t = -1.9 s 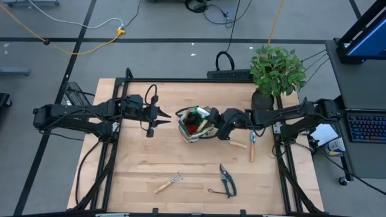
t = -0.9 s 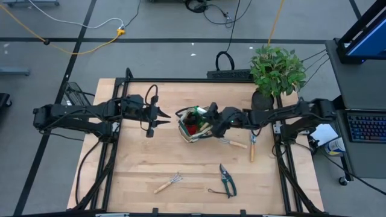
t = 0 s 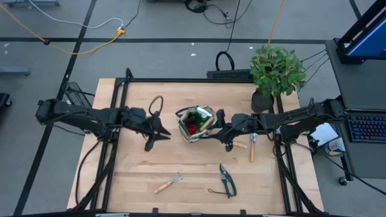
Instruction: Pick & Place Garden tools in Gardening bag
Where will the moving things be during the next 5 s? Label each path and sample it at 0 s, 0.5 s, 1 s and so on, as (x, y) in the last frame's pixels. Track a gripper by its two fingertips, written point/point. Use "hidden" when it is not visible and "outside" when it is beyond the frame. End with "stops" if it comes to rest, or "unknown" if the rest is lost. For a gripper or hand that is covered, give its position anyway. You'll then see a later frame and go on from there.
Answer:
wooden-handled trowel: (253, 146) (253, 146) (253, 146) (253, 146) (253, 146) hidden hidden (253, 145) (253, 146) (252, 146) (249, 138)
robot's left gripper: (171, 135)/(170, 139) (176, 159)/(175, 162) (178, 156)/(177, 160) (179, 152)/(178, 156) (181, 140)/(181, 144) (182, 139)/(182, 142) (182, 139)/(182, 142) (182, 139)/(182, 142) (182, 137)/(182, 141) (181, 135)/(181, 139) (181, 134)/(180, 138)
robot's right gripper: (208, 136)/(206, 130) (210, 137)/(208, 131) (219, 140)/(218, 134) (233, 136)/(235, 131) (249, 149)/(253, 146) (255, 153)/(260, 151) (251, 147)/(256, 147) (250, 148)/(254, 149) (253, 149)/(256, 148) (253, 147)/(254, 147) (247, 140)/(249, 139)

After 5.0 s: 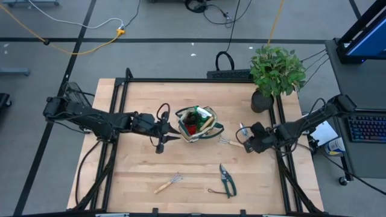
wooden-handled trowel: (249, 138) (229, 125) (215, 122) (201, 120) (200, 122) stops
robot's left gripper: (181, 134)/(180, 138) (181, 134)/(180, 138) (182, 128)/(182, 132) (182, 125)/(182, 129) (181, 126)/(181, 130) (181, 126)/(181, 130) (181, 126)/(181, 130) (181, 129)/(181, 132) (178, 144)/(177, 148) (175, 161)/(174, 165) (175, 162)/(175, 165)
robot's right gripper: (247, 140)/(249, 139) (226, 127)/(227, 125) (213, 117)/(214, 115) (199, 120)/(199, 118) (202, 122)/(202, 119) (204, 122)/(203, 116) (202, 122)/(201, 114) (202, 122)/(201, 114) (202, 126)/(202, 118) (202, 133)/(202, 126) (203, 137)/(202, 129)

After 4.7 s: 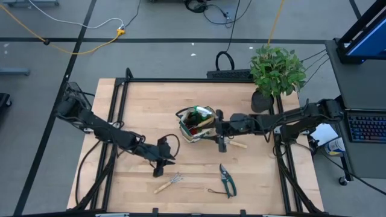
wooden-handled hand rake: (168, 184) (168, 184) (168, 184) (168, 184) (168, 184) (168, 184) (168, 184) (172, 183) (175, 183) (188, 155) (199, 130)
robot's left gripper: (175, 160)/(175, 164) (176, 160)/(176, 164) (177, 165)/(176, 168) (178, 169)/(176, 172) (181, 172)/(180, 176) (179, 171)/(178, 175) (180, 173)/(178, 176) (180, 173)/(180, 174) (183, 171)/(183, 171) (191, 145)/(191, 145) (206, 111)/(206, 111)
robot's right gripper: (203, 137)/(202, 129) (203, 137)/(202, 129) (203, 138)/(203, 130) (203, 137)/(202, 129) (203, 137)/(202, 129) (203, 137)/(202, 129) (203, 137)/(202, 129) (203, 137)/(202, 129) (203, 137)/(202, 129) (209, 145)/(208, 137) (222, 152)/(221, 144)

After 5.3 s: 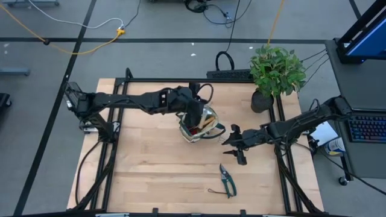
wooden-handled hand rake: (233, 143) (233, 143) (233, 143) (233, 143) (233, 143) (233, 144) (234, 144) (234, 144) (234, 144) (225, 150) (213, 140)
robot's left gripper: (207, 101)/(207, 101) (202, 112)/(202, 112) (206, 119)/(205, 120) (207, 118)/(207, 119) (207, 117)/(206, 120) (208, 121)/(206, 128) (189, 121)/(188, 128) (187, 122)/(186, 128) (187, 123)/(186, 129) (183, 124)/(182, 130) (171, 113)/(171, 119)
robot's right gripper: (223, 153)/(222, 145) (223, 152)/(221, 145) (226, 151)/(225, 143) (226, 151)/(225, 143) (226, 151)/(225, 143) (225, 147)/(224, 139) (228, 148)/(228, 141) (234, 147)/(234, 141) (235, 145)/(235, 142) (225, 153)/(224, 151) (214, 139)/(214, 136)

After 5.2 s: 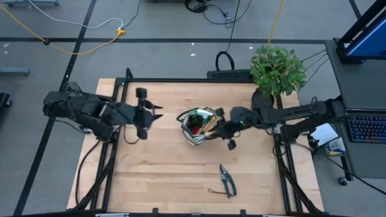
wooden-handled hand rake: (207, 134) (204, 124) (204, 130) (202, 131) (203, 130) stops
robot's left gripper: (164, 108)/(163, 114) (157, 107)/(157, 114) (157, 108)/(157, 115) (157, 108)/(157, 115) (157, 108)/(157, 115) (157, 108)/(157, 115) (171, 119)/(171, 124) (178, 118)/(178, 123) (180, 120)/(179, 125) stops
robot's right gripper: (209, 135)/(208, 133) (207, 122)/(206, 120) (208, 130)/(207, 128) (204, 131)/(201, 126) (207, 120)/(205, 115) (215, 125)/(214, 122) (216, 134)/(215, 129) (216, 142)/(214, 136) (214, 140)/(212, 133) (214, 140)/(212, 134) (213, 134)/(213, 134)

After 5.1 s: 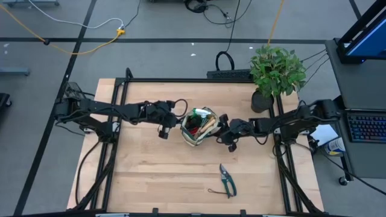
robot's left gripper: (181, 122)/(181, 122) (180, 116)/(180, 116) (180, 114)/(180, 114) (181, 116)/(181, 116) (180, 114)/(180, 116) (177, 114)/(177, 118) (175, 115)/(176, 124) (173, 116)/(175, 127) (173, 114)/(176, 125) (173, 108)/(177, 118) (172, 103)/(176, 113)
robot's right gripper: (213, 135)/(213, 135) (214, 126)/(214, 126) (215, 125)/(215, 125) (214, 124)/(214, 124) (214, 126)/(214, 125) (215, 131)/(214, 125) (215, 153)/(213, 145) (217, 168)/(217, 161) (228, 173)/(228, 167) (235, 180)/(237, 176) (233, 186)/(237, 182)

